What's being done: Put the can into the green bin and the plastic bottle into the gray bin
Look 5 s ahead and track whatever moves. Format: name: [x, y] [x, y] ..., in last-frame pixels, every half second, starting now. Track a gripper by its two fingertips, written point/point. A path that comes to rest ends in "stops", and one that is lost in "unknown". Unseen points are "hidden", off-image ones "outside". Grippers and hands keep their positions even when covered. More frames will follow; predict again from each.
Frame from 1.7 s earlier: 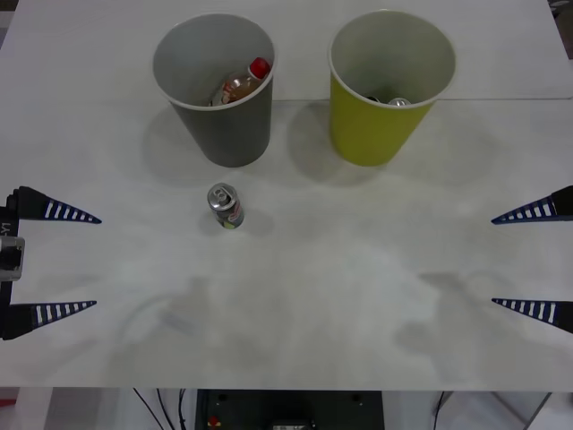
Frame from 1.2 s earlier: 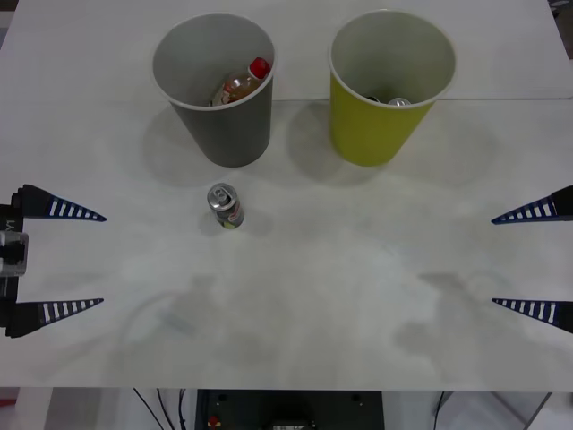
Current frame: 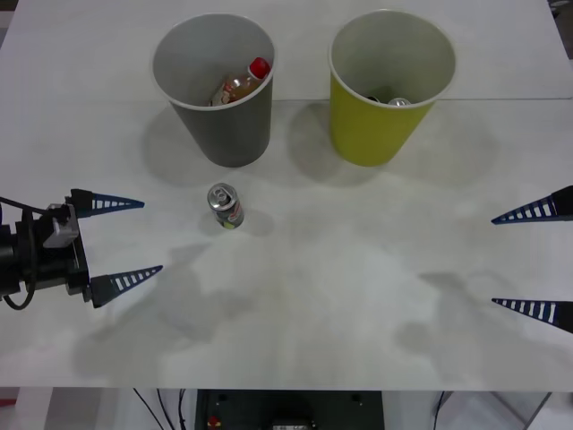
small dark drink can: [226, 206] [226, 206] [226, 206] [226, 206] [226, 206] [226, 206] [227, 208] [228, 211] [221, 212] [217, 207] [225, 188]
robot's left gripper: [157, 266]/[140, 209] [176, 256]/[157, 203] [196, 249]/[173, 201] [217, 240]/[191, 195] [237, 230]/[209, 189] [252, 223]/[223, 183] [252, 215]/[234, 190] [243, 205]/[242, 202] [237, 207]/[235, 204] [230, 204]/[228, 201] [235, 194]/[232, 191]

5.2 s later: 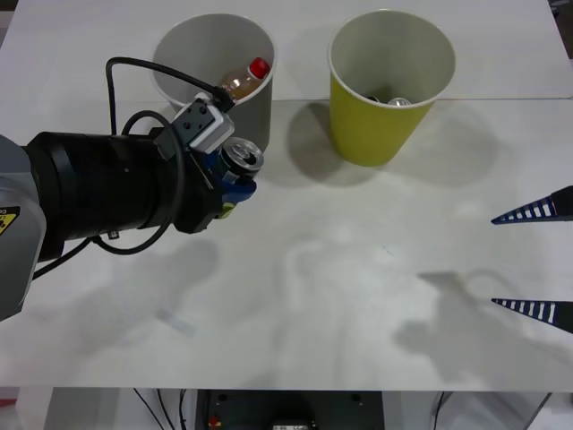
small dark drink can: [233, 176] [290, 120] [338, 72] [386, 25] [414, 4] [402, 36] [364, 91] stops
robot's left gripper: [244, 176]/[241, 172] [297, 123]/[294, 119] [342, 39]/[339, 36] outside outside outside [411, 7]/outside [335, 37]/outside [251, 113]/[220, 49] [203, 184]/[184, 115] [171, 242]/[164, 172]

